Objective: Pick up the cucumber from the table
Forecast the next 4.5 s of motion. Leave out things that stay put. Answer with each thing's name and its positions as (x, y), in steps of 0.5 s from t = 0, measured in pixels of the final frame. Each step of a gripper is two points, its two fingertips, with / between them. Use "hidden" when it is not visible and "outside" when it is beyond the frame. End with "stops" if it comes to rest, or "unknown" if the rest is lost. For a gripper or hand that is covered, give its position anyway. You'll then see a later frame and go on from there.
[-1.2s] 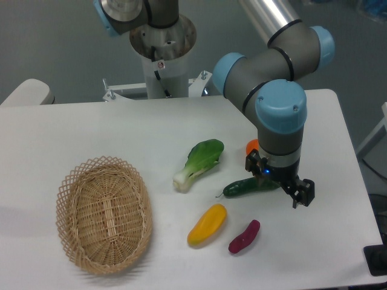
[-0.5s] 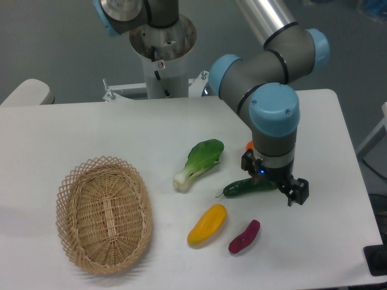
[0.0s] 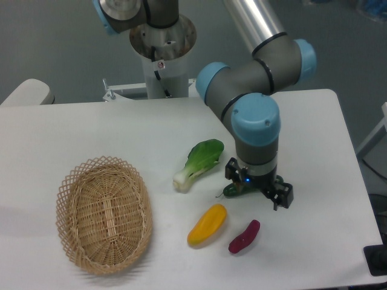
dark green cucumber: (253, 186) (253, 186) (253, 186) (253, 186) (254, 186) (255, 184) (257, 179) (256, 175) (244, 176) (246, 176)
gripper: (276, 207)/(242, 190) (261, 206)/(229, 191) (269, 200)/(244, 179) (262, 192)/(243, 167) (259, 194)/(241, 171) (257, 187)/(253, 182) (267, 184)/(263, 179) (255, 176)/(250, 170) (246, 179)/(240, 174) (248, 179)/(242, 173)

